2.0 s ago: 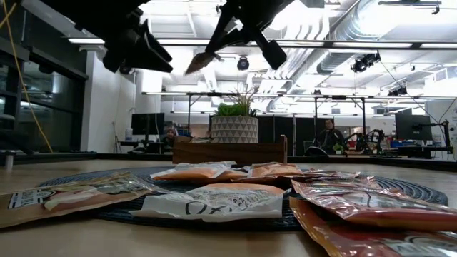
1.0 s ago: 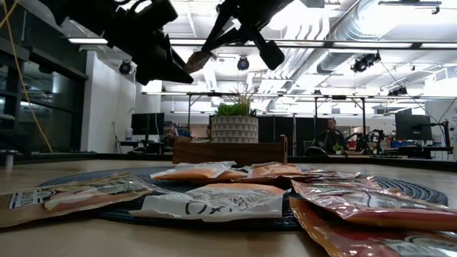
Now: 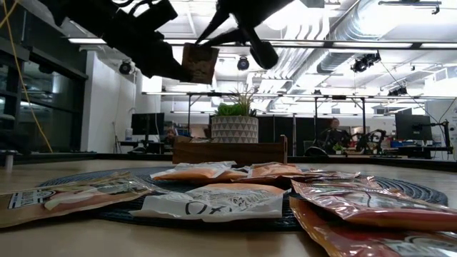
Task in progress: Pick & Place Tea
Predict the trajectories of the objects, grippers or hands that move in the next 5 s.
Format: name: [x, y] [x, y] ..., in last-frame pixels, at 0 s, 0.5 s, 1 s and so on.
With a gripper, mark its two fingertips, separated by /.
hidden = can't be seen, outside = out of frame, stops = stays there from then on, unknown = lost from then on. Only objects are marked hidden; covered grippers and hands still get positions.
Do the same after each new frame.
brown tea packet: [199, 64] [207, 53] [214, 42] [218, 36] [217, 34] [220, 37] [224, 43] [227, 47] stops
robot's left gripper: [192, 77]/[192, 77] [195, 78]/[195, 78] [212, 61]/[212, 61] [212, 51]/[212, 51] [211, 46]/[211, 46] [211, 47]/[211, 47] [213, 54]/[213, 48] [216, 51]/[215, 33] [217, 50]/[215, 36] [218, 52]/[217, 44] [216, 44]/[216, 44]
robot's right gripper: [196, 42]/[198, 45] [224, 20]/[233, 33] [245, 26]/[252, 38] [232, 35]/[239, 47] [227, 43]/[233, 53] [229, 47]/[230, 48] [238, 55]/[238, 55] [243, 58]/[243, 58] stops

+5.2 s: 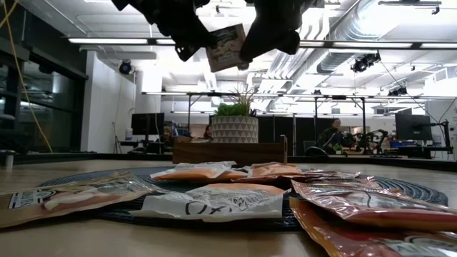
brown tea packet: [226, 48] [218, 75] [210, 102] [203, 124] [202, 129] [201, 133] [199, 140] [198, 144] [197, 143] hidden hidden
robot's left gripper: [214, 45]/[214, 45] [191, 84]/[191, 84] [187, 102]/[187, 102] [195, 119]/[195, 119] [193, 126]/[193, 126] [196, 124]/[196, 124] [190, 133]/[190, 133] [190, 139]/[190, 139] [195, 127]/[194, 126] [197, 95]/[196, 93] [183, 49]/[183, 49]
robot's right gripper: [241, 55]/[243, 58] [272, 29]/[278, 41] [283, 13]/[290, 28] [283, 12]/[291, 29] [282, 13]/[291, 29] [282, 13]/[291, 29] [282, 13]/[291, 29] [282, 13]/[291, 29] [282, 14]/[291, 29] [284, 13]/[291, 29] [287, 8]/[292, 27]

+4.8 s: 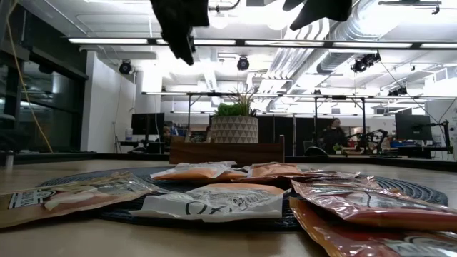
brown tea packet: [73, 197] [73, 197] [73, 197] [73, 197] [75, 193] [81, 189] [98, 182] [102, 180] stops
robot's left gripper: [191, 63]/[191, 63] [158, 45]/[158, 44] [102, 22]/[102, 22] [1, 91]/[1, 91] outside [15, 227]/[15, 227] [38, 219]/[38, 219] [42, 216]/[42, 216] [43, 216]/[43, 216] [43, 216]/[43, 216] [32, 222]/[32, 222]
robot's right gripper: [286, 11]/[292, 28] outside/[289, 21] outside/[281, 19] [256, 36]/[261, 55] [234, 50]/[243, 73] [169, 58]/[194, 103] [145, 110]/[178, 150] [145, 121]/[178, 158] [144, 118]/[177, 157] [127, 153]/[165, 192] [146, 173]/[152, 179]

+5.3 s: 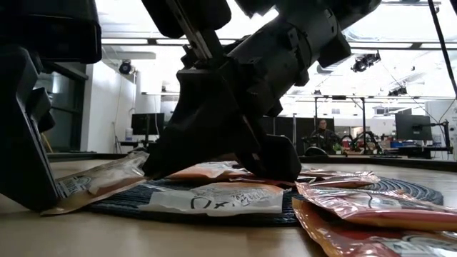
brown tea packet: [102, 182] [97, 172] [129, 114] [206, 60] [265, 53] [263, 44] [262, 37] [260, 38] [258, 39] stops
robot's left gripper: [25, 222]/[25, 222] [6, 145]/[6, 145] [49, 80]/[49, 80] [121, 63]/[122, 61] [219, 43]/[226, 25] [233, 36]/[239, 14] [247, 41]/[253, 18] [251, 33]/[257, 10] [254, 25]/[258, 11] [256, 29]/[258, 23] [257, 27]/[257, 26]
robot's right gripper: [148, 175]/[149, 176] [147, 159]/[147, 159] [150, 84]/[150, 84] [242, 51]/[242, 51] [291, 44]/[291, 44] [284, 31]/[284, 31] [280, 29]/[280, 29] [278, 34]/[278, 34] [275, 32]/[275, 32] stops

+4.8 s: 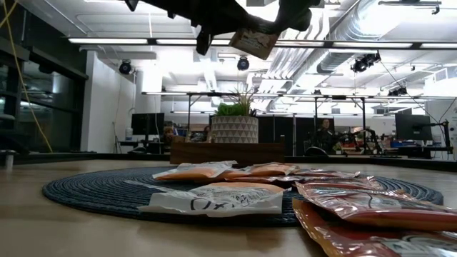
brown tea packet: [256, 39] [253, 45] [223, 82] [207, 100] [199, 115] [203, 128] [200, 136] [198, 143] hidden hidden hidden
robot's left gripper: [257, 26]/[257, 26] [254, 34]/[254, 34] [225, 72]/[225, 72] [209, 88]/[209, 88] [202, 104]/[202, 104] [206, 116]/[206, 116] [203, 123]/[203, 123] [201, 127]/[204, 122] [205, 118]/[207, 111] [207, 101]/[207, 100] [190, 91]/[190, 91]
robot's right gripper: [273, 31]/[273, 31] [274, 33]/[274, 36] [300, 38]/[302, 47] [289, 43]/[296, 51] [274, 34]/[284, 44] [271, 31]/[281, 42] [271, 31]/[281, 42] [271, 31]/[281, 42] [267, 39]/[277, 50] [268, 40]/[276, 53] [261, 61]/[266, 75]

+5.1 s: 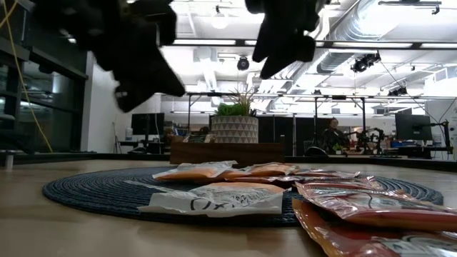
white and orange tea packet: [195, 171] [195, 171] [197, 165] [195, 166] [195, 166] [195, 163] [194, 161] [192, 160] [202, 142] [224, 113] [232, 112]
robot's left gripper: [184, 93]/[184, 93] [179, 126]/[179, 126] [188, 183]/[188, 183] [179, 195]/[179, 195] [178, 197]/[178, 197] [178, 197]/[178, 197] [178, 196]/[178, 196] [185, 143]/[185, 143] [159, 109]/[159, 109] [137, 123]/[137, 123] [158, 128]/[158, 128]
robot's right gripper: [254, 64]/[261, 80] [227, 110]/[235, 127] [226, 125]/[234, 139] [224, 133]/[229, 148] [215, 137]/[219, 153] [215, 140]/[217, 149] [215, 146]/[215, 146] [215, 147]/[215, 147] [223, 128]/[223, 128] [240, 92]/[240, 92] [246, 101]/[246, 101]

